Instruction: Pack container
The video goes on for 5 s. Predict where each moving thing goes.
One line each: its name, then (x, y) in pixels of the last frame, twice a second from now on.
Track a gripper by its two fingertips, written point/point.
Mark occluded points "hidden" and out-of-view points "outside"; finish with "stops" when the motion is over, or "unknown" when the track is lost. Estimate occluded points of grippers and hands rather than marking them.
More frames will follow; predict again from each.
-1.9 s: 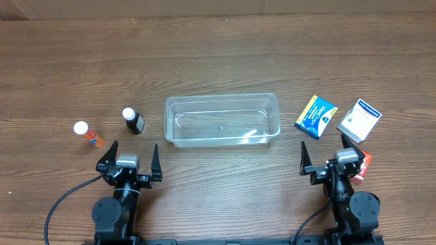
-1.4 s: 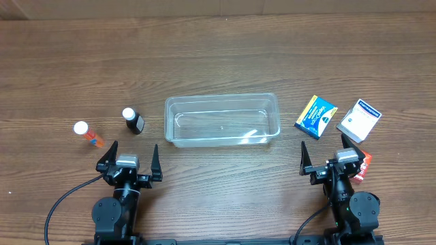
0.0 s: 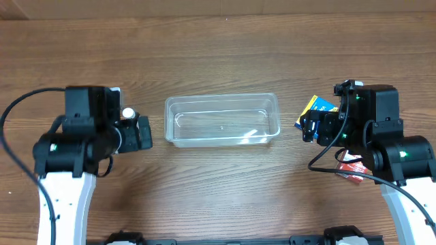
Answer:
dark bottle with white cap: (133, 120) (133, 120) (133, 120) (141, 105) (177, 115) (181, 117) (179, 115) (179, 115) (179, 115) hidden hidden
orange tube with white cap: hidden (89, 134) (89, 134) (89, 134) (89, 134) (89, 134) (89, 134) hidden (89, 134) (107, 132) (137, 129)
robot's left gripper: (110, 137)/(150, 131) (107, 116)/(143, 107) (126, 118)/(141, 114) (129, 114)/(138, 112) (181, 109)/(189, 108) (175, 107)/(183, 105) (174, 114)/(191, 111) (125, 107)/(166, 97) (59, 141)/(93, 117) (81, 138)/(99, 127) (87, 138)/(95, 133)
robot's right gripper: (301, 121)/(339, 122) (309, 121)/(345, 130) stops

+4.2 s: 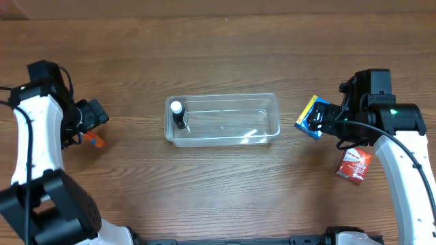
orange tube with white cap: (89, 134) (119, 131) (149, 128) (179, 125) (178, 128) stops
robot's left gripper: (70, 142)/(102, 121) (84, 136)/(95, 129) (112, 113)/(121, 110) (174, 124)/(183, 123) (172, 130)/(188, 129) (149, 120)/(185, 117) (97, 92)/(142, 82) (90, 85)/(130, 75) (94, 88)/(132, 79) stops
robot's right gripper: (308, 121)/(343, 130) (308, 121)/(343, 130) (308, 120)/(343, 129) (308, 121)/(343, 130) (308, 121)/(343, 130) (308, 121)/(343, 130) (322, 87)/(357, 105) (303, 106)/(335, 118) (299, 111)/(329, 123) (301, 116)/(326, 125) (302, 116)/(325, 125)

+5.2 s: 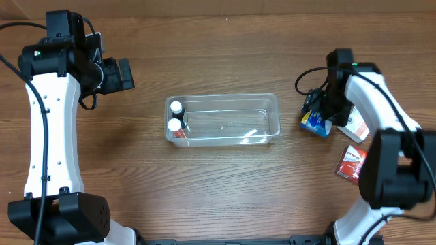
blue and yellow VapoDrops box: (319, 117) (296, 115) (273, 113) (260, 112) (261, 117) (260, 123) stops
white Hansaplast box: (360, 120) (360, 120) (360, 120) (360, 120) (360, 120) (360, 120) (360, 120) (360, 120) (359, 121) (360, 120) (316, 116)
robot's right gripper: (306, 114)/(331, 122) (238, 111)/(264, 107) (246, 114)/(269, 114) (246, 117)/(269, 116) (249, 125)/(272, 123) (248, 128)/(275, 125) (248, 99)/(283, 97) (363, 101)/(394, 122) (344, 117)/(372, 136) (346, 120)/(367, 134) (316, 90)/(344, 98)

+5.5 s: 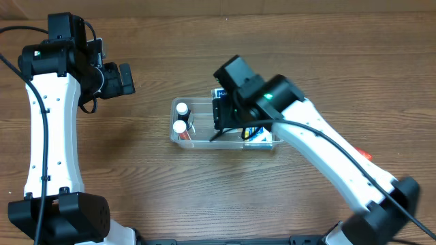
white Hansaplast box: (227, 109) (225, 118) (232, 125) stops
small red box: (354, 164) (354, 164) (354, 164) (354, 164) (354, 164) (354, 164) (343, 151) (326, 131) (308, 110) (264, 107) (213, 118)
robot's right gripper: (217, 119)/(243, 117) (214, 124)/(238, 124) (220, 131)/(245, 131) (221, 132)/(248, 132) (329, 80)/(367, 104) (351, 144)/(379, 170) (342, 154)/(371, 177) (345, 156)/(365, 172) (340, 121)/(365, 133) (218, 104)/(241, 104) (200, 115)/(221, 118)

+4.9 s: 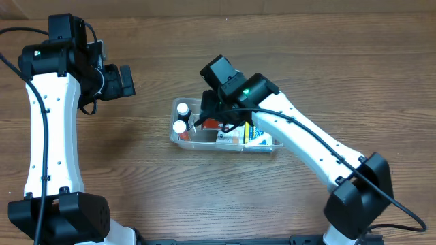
small red box: (215, 114) (208, 125) stops
robot's left gripper: (95, 98)/(134, 89) (95, 98)/(134, 88) (95, 98)/(134, 88) (95, 98)/(134, 89) (95, 98)/(134, 89) (95, 98)/(134, 89) (95, 98)/(134, 89) (123, 75)/(161, 73) (102, 107)/(151, 110) (96, 176)/(141, 169) (96, 179)/(140, 172)
robot's right gripper: (205, 112)/(226, 116) (198, 123)/(219, 126) (193, 124)/(216, 128) (213, 118)/(239, 120) (276, 126)/(282, 128) (268, 124)/(268, 124) (268, 107)/(268, 107) (288, 69)/(324, 76) (323, 109)/(364, 119) (322, 128)/(363, 137) (321, 137)/(360, 142)

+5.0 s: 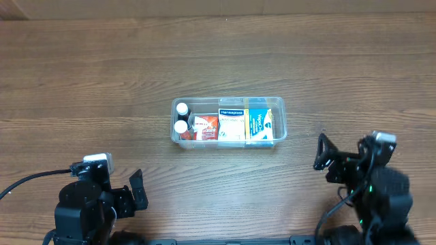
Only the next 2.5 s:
robot's left gripper: (96, 179)/(140, 172) (96, 179)/(141, 172) (96, 179)/(141, 172) (99, 176)/(141, 168) (117, 144)/(156, 146) (118, 144)/(157, 146)
robot's right gripper: (321, 137)/(360, 142) (303, 140)/(340, 136) stops

